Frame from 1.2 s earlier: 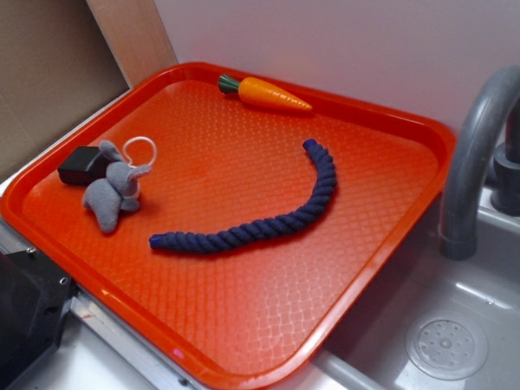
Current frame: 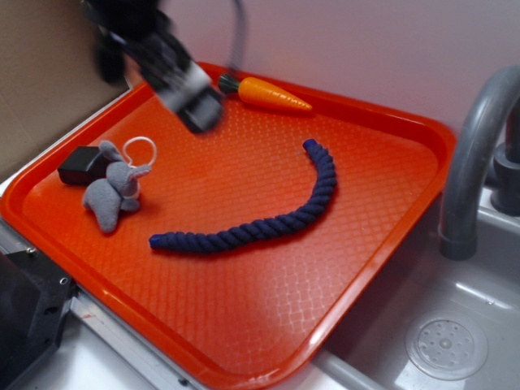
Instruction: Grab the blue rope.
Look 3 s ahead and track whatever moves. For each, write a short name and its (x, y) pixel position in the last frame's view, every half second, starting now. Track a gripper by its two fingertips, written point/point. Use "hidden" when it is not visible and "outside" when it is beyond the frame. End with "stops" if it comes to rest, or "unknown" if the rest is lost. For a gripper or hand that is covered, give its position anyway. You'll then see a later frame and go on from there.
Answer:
blue rope: (271, 226) (271, 226) (271, 226) (271, 221) (266, 213) (217, 129) (167, 45)
robot's right gripper: (174, 64)/(213, 110) (256, 168)/(287, 222) (258, 201)/(283, 247) (275, 215)/(292, 250) (275, 218)/(285, 240) (220, 128)/(240, 140) (148, 4)/(176, 2)

